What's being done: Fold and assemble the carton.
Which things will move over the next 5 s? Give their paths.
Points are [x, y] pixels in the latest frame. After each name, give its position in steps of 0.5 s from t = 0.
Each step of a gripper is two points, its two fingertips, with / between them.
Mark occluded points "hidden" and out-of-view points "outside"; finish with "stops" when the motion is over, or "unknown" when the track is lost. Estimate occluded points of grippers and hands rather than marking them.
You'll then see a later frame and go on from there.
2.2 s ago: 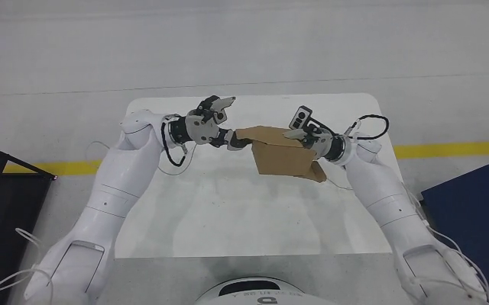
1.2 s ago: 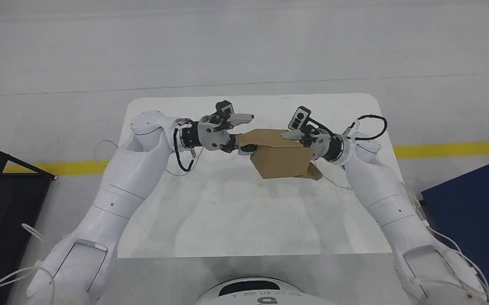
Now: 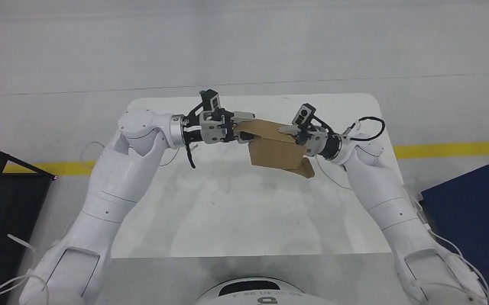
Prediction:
brown cardboard carton: [277, 148] [285, 143] [287, 141] [286, 140] [287, 139] [288, 139] [289, 139] [290, 140] [292, 140] stops
robot's left gripper: [256, 133]/[255, 113] [251, 139]/[251, 121] [248, 149]/[251, 129] [253, 155]/[260, 132] [253, 150]/[259, 128] [257, 154]/[265, 132] [259, 154]/[268, 132] [256, 158]/[267, 131] [257, 161]/[270, 132] [256, 162]/[271, 136] [256, 166]/[273, 142]
robot's right gripper: [277, 129]/[277, 129] [281, 124]/[281, 124] [282, 122]/[282, 123] [284, 119]/[284, 119] stops

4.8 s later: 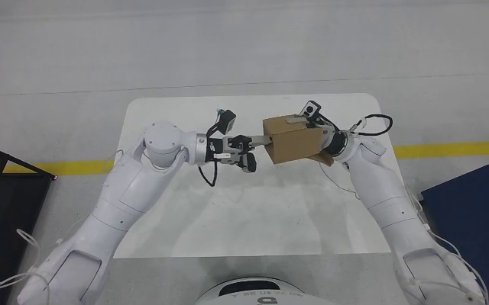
brown cardboard carton: [295, 140] [293, 139] [290, 138] [291, 138] [291, 138] [293, 139] [290, 138] [289, 136] [274, 141] [272, 153] [260, 162]
robot's left gripper: [256, 165]/[272, 140] [259, 164]/[273, 145] [250, 162]/[260, 136] [244, 157]/[250, 128] [255, 158]/[266, 131] [260, 157]/[274, 132] [233, 143]/[236, 110] [192, 136]/[177, 100] [187, 134]/[169, 98] stops
robot's right gripper: [286, 119]/[286, 120] [287, 119]/[286, 120] [288, 118]/[288, 119] [287, 118]/[287, 119] [287, 119]/[287, 119] [287, 119]/[286, 120] [289, 118]/[289, 119] [286, 116]/[286, 116] [251, 136]/[251, 136] [248, 152]/[248, 152] [248, 169]/[251, 167]

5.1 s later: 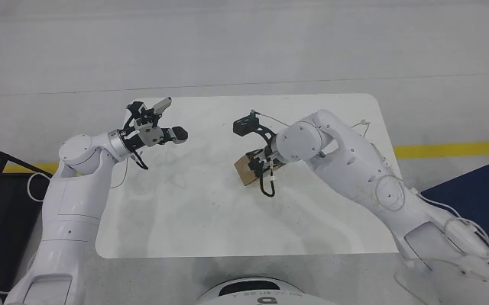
brown cardboard carton: [258, 164] [249, 168] [248, 169] [248, 162] [252, 149] [258, 144] [258, 145] [261, 147] [265, 150] stops
robot's left gripper: [187, 134]/[169, 98] [187, 134]/[169, 98] [192, 142]/[182, 109] [195, 152]/[191, 121] [208, 148]/[214, 120] [210, 137]/[234, 124] [220, 133]/[242, 128] [234, 145]/[255, 140] [245, 150]/[259, 145] [236, 136]/[250, 133] [242, 142]/[253, 140]
robot's right gripper: [242, 171]/[253, 163] [253, 156]/[274, 142] [254, 158]/[278, 149] [262, 146]/[263, 146] [265, 135]/[271, 133] [262, 141]/[287, 135] [268, 143]/[295, 138] [273, 145]/[299, 143] [273, 149]/[300, 146] [273, 153]/[304, 149] [274, 154]/[291, 154]

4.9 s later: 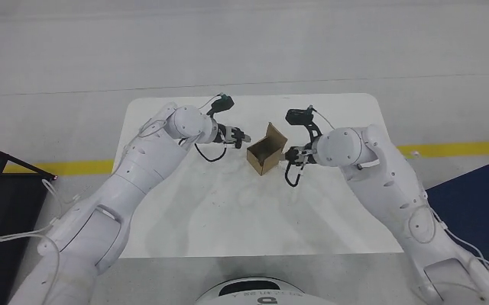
robot's left gripper: [242, 141]/[253, 140] [246, 147]/[258, 146] [250, 149]/[264, 148] [253, 153]/[267, 154] [258, 150]/[258, 150] [255, 147]/[256, 148] [232, 145]/[261, 141] [209, 134]/[217, 117] stops
robot's right gripper: [276, 158]/[295, 157] [272, 143]/[290, 146] [275, 141]/[293, 144] [286, 141]/[303, 145] [286, 143]/[303, 146] [285, 143]/[304, 146] [283, 144]/[301, 147] [278, 150]/[296, 154] [270, 154]/[289, 157] [270, 157]/[279, 158] [273, 159]/[274, 159]

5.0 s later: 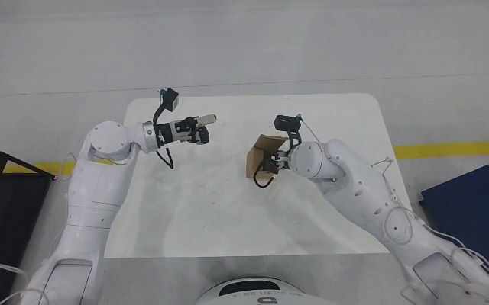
robot's left gripper: [208, 134]/[216, 118] [209, 138]/[232, 133] [227, 124]/[251, 121] [240, 124]/[262, 123] [243, 136]/[266, 140] [239, 151]/[263, 160] [241, 159]/[259, 165] stops
robot's right gripper: [273, 159]/[274, 159] [259, 148]/[293, 150] [271, 167]/[303, 158] [265, 190]/[297, 166] [268, 179]/[300, 163] [267, 187]/[295, 164] [275, 157]/[306, 146] [267, 160]/[293, 152] [263, 160]/[288, 151] [264, 173]/[288, 156] [260, 178]/[282, 159]

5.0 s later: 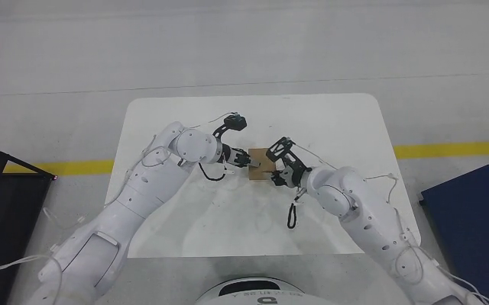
brown cardboard carton: [262, 164] [261, 162] [261, 161] [261, 161] [261, 161] [261, 160] [261, 160] [261, 159] [261, 160] [259, 156] [255, 148]
robot's left gripper: [241, 158]/[261, 165] [242, 159]/[261, 165] [243, 159]/[261, 165] [243, 159]/[260, 165] [243, 159]/[260, 166] [239, 151]/[260, 157] [214, 131]/[240, 130] [196, 124]/[217, 116] stops
robot's right gripper: [260, 178]/[282, 159] [265, 173]/[278, 162] [262, 178]/[284, 159] [253, 180]/[281, 156] [263, 171]/[274, 161] [268, 176]/[282, 162] [267, 181]/[295, 151] [262, 193]/[282, 154] [255, 181]/[278, 144] [254, 166]/[269, 147] [258, 160]/[258, 160]

